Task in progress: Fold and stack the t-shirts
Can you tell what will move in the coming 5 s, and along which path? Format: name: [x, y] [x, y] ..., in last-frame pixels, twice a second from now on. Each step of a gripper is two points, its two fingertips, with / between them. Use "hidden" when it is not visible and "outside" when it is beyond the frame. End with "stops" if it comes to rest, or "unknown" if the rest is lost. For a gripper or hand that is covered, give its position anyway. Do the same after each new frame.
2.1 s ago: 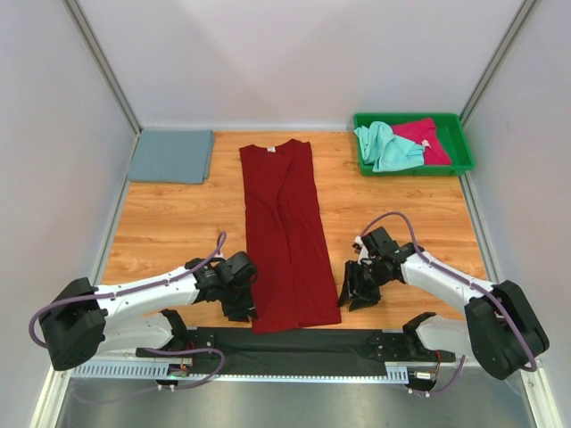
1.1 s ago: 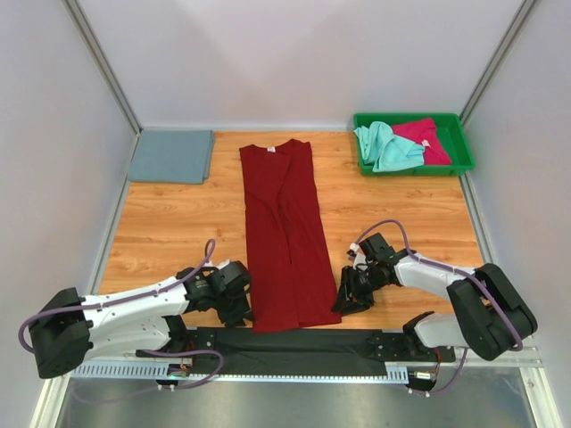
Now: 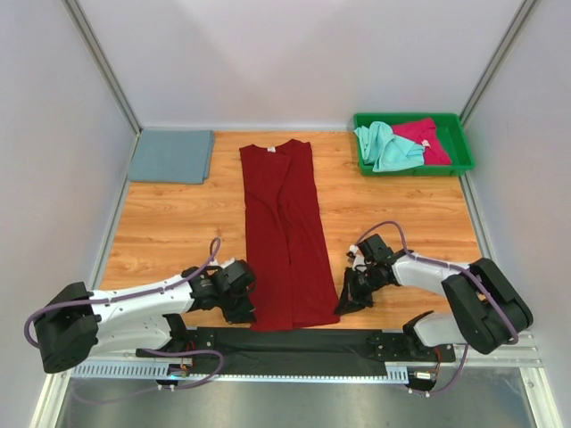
dark red t-shirt: [286, 236] [282, 209] [281, 203] [281, 201] [281, 199] [281, 197] [281, 195] [281, 195] [281, 196] [286, 207] [297, 234]
robot's left gripper: [255, 318]/[255, 318] [247, 248]/[247, 248] [248, 221]/[248, 221] [252, 212]/[252, 212] [245, 208]/[248, 207] [261, 233]/[263, 232] [263, 228]/[265, 227] [262, 201]/[266, 200] [264, 228]/[266, 228] [261, 250]/[263, 250] [243, 281]/[254, 278]
robot's right gripper: [334, 313]/[334, 313] [319, 240]/[319, 240] [314, 211]/[314, 211] [317, 206]/[317, 206] [314, 199]/[318, 202] [302, 223]/[311, 223] [297, 218]/[306, 217] [292, 165]/[303, 167] [310, 208]/[314, 210] [314, 244]/[316, 246] [327, 264]/[349, 270]

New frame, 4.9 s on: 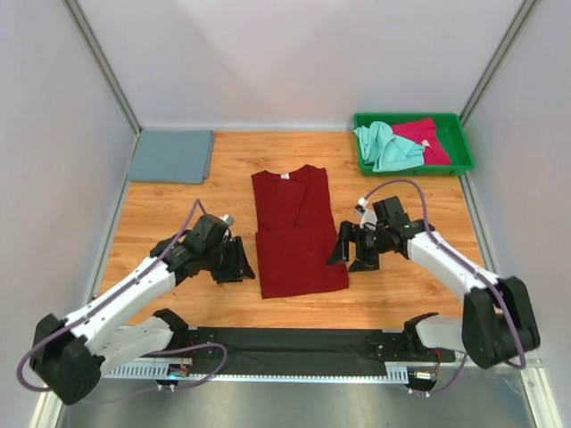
dark red t-shirt: [297, 234] [297, 234] [297, 234] [297, 234] [297, 234] [297, 234] [297, 234] [300, 244] [299, 252] [296, 231] [297, 222]
robot's left gripper: [243, 280]/[254, 277] [246, 302]/[255, 296] [255, 301]/[266, 292] [256, 307]/[264, 293] [257, 308]/[265, 292] [262, 300]/[268, 284] [266, 293]/[266, 292] [259, 298]/[259, 298] [256, 302]/[256, 302] [252, 230]/[252, 230] [261, 197]/[261, 197]
robot's right gripper: [327, 264]/[347, 270] [332, 279]/[353, 290] [335, 282]/[344, 289] [339, 280]/[348, 290] [337, 278]/[345, 289] [339, 279]/[345, 288] [342, 283]/[342, 284] [347, 296]/[347, 296] [348, 307]/[348, 307] [336, 237]/[336, 237] [334, 205]/[334, 205]

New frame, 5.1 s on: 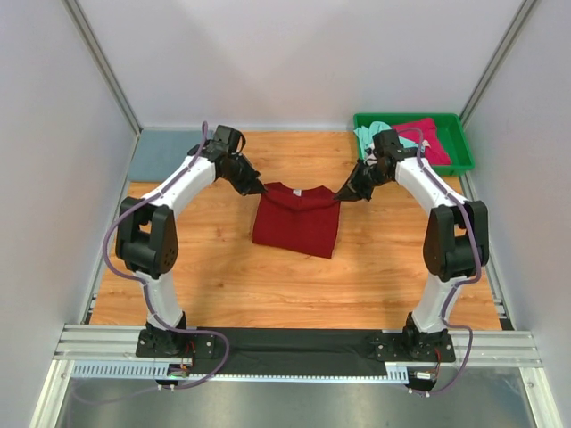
robot's left gripper: [267, 191]/[267, 191] [253, 168]/[263, 161] [278, 171]/[283, 169] [294, 174]/[299, 172] [267, 170]/[279, 167] [233, 220]/[245, 218] [211, 239]/[225, 234] [167, 247]/[182, 238] [158, 262]/[174, 251] [161, 235]/[185, 216] [216, 220]/[229, 197]
robot's right gripper: [335, 199]/[335, 199] [343, 162]/[352, 170] [321, 182]/[323, 183] [330, 191]/[332, 192] [335, 170]/[347, 175] [294, 216]/[300, 216] [308, 230]/[327, 223] [278, 250]/[289, 224] [264, 241]/[268, 224] [271, 229]/[271, 229] [279, 213]/[279, 213]

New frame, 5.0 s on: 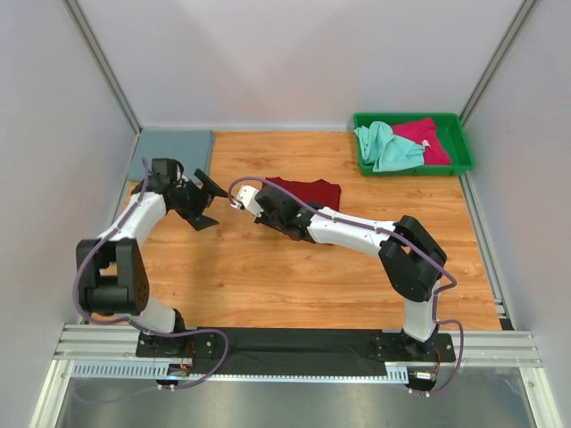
dark red t-shirt: [297, 211] [298, 211] [297, 210] [279, 203] [238, 179] [215, 163] [204, 152] [200, 152] [193, 152] [186, 154] [179, 155]
robot's left gripper: [219, 220]/[232, 197] [258, 216]/[270, 195] [267, 209]/[275, 196] [260, 188]/[260, 188] [223, 146]/[223, 146] [201, 126]/[201, 126] [195, 118]/[195, 118] [187, 119]/[187, 119] [180, 119]/[180, 119] [170, 119]/[170, 119] [162, 131]/[162, 131]
robot's right gripper: [278, 214]/[279, 214] [278, 217]/[278, 216] [279, 215]/[279, 215] [298, 219]/[319, 200] [335, 240]/[361, 225] [339, 239]/[367, 224] [338, 238]/[365, 223] [336, 237]/[363, 222] [335, 236]/[362, 221] [332, 235]/[358, 221] [321, 229]/[347, 215]

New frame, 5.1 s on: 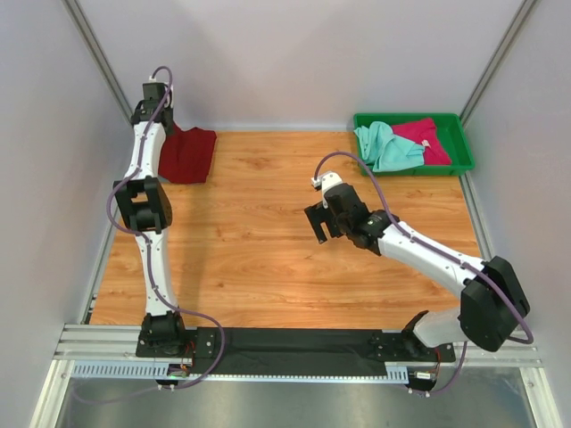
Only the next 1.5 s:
robot's left gripper: [161, 133]/[161, 133] [132, 130]/[158, 130] [247, 193]/[274, 195] [253, 279]/[266, 275]
robot's right gripper: [319, 229]/[345, 215] [311, 224]/[338, 213] [337, 254]/[364, 256] [340, 277]/[358, 290]

